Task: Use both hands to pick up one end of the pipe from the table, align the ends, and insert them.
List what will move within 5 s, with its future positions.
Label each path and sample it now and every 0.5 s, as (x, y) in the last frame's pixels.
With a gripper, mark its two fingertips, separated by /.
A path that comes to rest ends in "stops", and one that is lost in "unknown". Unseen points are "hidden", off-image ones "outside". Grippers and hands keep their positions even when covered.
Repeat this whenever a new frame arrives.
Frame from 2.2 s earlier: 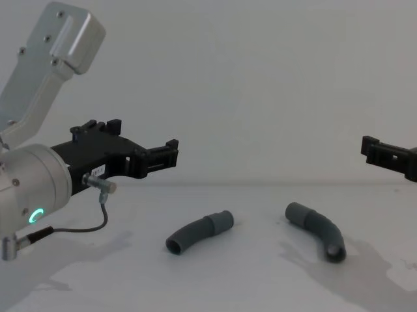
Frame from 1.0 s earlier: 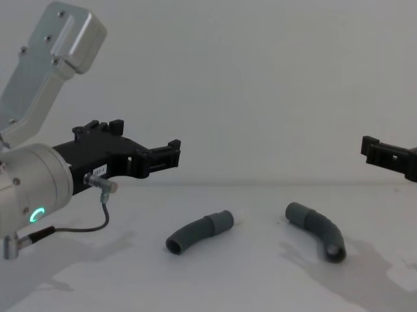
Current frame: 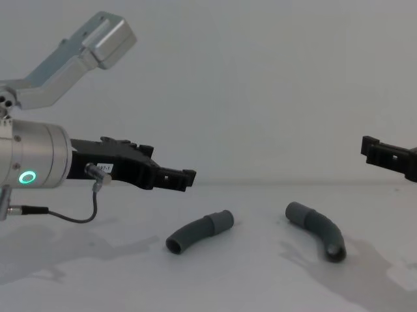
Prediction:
robot's left gripper: (152, 150)/(192, 175) (161, 164)/(196, 189) (174, 175)/(209, 198) (186, 185)/(220, 208) (188, 192)/(221, 215) (188, 199)/(222, 221) (186, 206)/(220, 228) (183, 209)/(218, 231) (186, 212)/(215, 230) (193, 217)/(206, 225) (194, 217)/(205, 224)

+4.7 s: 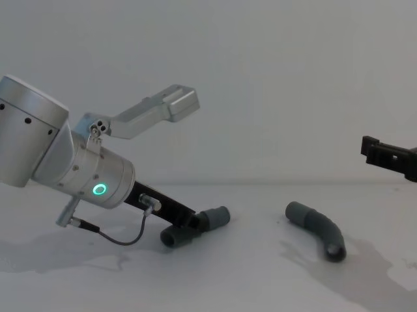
robot's right gripper: (365, 144)/outside (365, 144)/outside (361, 148)/outside (333, 178)/(385, 161) (314, 184)/(363, 168) (307, 184)/(354, 171) (299, 198)/(345, 186) (295, 215)/(340, 202) (292, 229)/(336, 216) (291, 234)/(334, 221) (291, 236)/(334, 222)

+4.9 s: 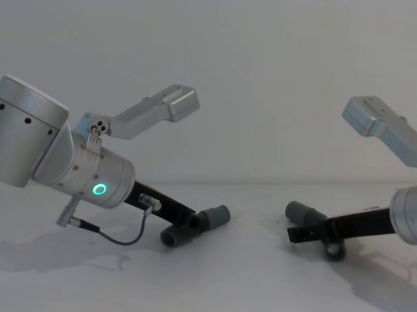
gray hose with white connector: (199, 225) (199, 225) (199, 225) (202, 223) (213, 210) (226, 182) (209, 171) (210, 163) (212, 165) (213, 168) (215, 172)
gray hose with wide cuff: (319, 228) (319, 228) (311, 229) (311, 224) (309, 208) (308, 173) (334, 150) (353, 151) (353, 164) (349, 179) (347, 188)
robot's left gripper: (194, 217)/(205, 224) (194, 217)/(205, 224) (194, 217)/(205, 224) (194, 217)/(205, 224) (209, 204)/(219, 212) (224, 173)/(234, 182) (205, 163)/(213, 172) (204, 154)/(211, 164) (212, 152)/(217, 163) (208, 157)/(211, 169) (207, 161)/(209, 173)
robot's right gripper: (291, 236)/(334, 222) (294, 235)/(330, 224) (305, 232)/(320, 227) (307, 232)/(319, 228) (302, 213)/(314, 209) (300, 176)/(311, 169) (326, 153)/(334, 144) (351, 156)/(355, 144) (346, 163)/(349, 149) (342, 181)/(345, 167) (344, 199)/(346, 186)

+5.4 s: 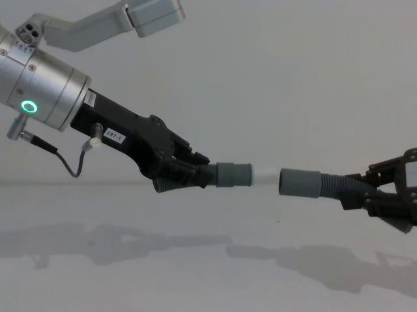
gray hose with white connector: (216, 176) (216, 178) (215, 177) (218, 180) (222, 182) (225, 183) (225, 183) (222, 183) stops
robot's left gripper: (208, 165)/(210, 177) (208, 168)/(211, 179) (206, 167)/(209, 178) (209, 170)/(212, 181) (214, 173)/(218, 184) (219, 171)/(223, 182) (222, 169)/(225, 180) (218, 169)/(221, 180) (214, 171)/(218, 181) stops
robot's right gripper: (342, 200)/(344, 186) (340, 194)/(343, 181) (342, 197)/(345, 184) (340, 194)/(344, 182) (336, 189)/(340, 177) (334, 195)/(337, 183) (333, 195)/(337, 183) (333, 194)/(336, 183) (335, 194)/(338, 184) (336, 197)/(339, 187) (337, 202)/(340, 192)

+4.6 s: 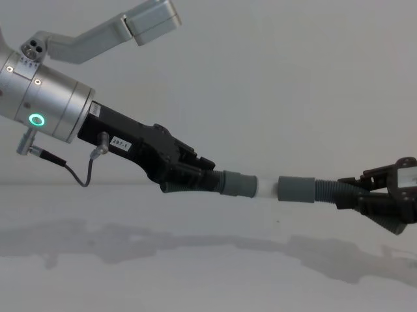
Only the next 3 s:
gray hose with white connector: (221, 183) (220, 183) (220, 183) (220, 184) (223, 184) (227, 182) (229, 181)
robot's left gripper: (214, 169)/(218, 180) (214, 169)/(217, 179) (213, 170)/(216, 180) (214, 170)/(217, 181) (217, 171)/(220, 181) (221, 169)/(225, 179) (224, 167)/(227, 177)
robot's right gripper: (336, 198)/(339, 188) (337, 204)/(340, 193) (339, 206)/(342, 196) (336, 204)/(339, 194) (332, 201)/(335, 192) stops

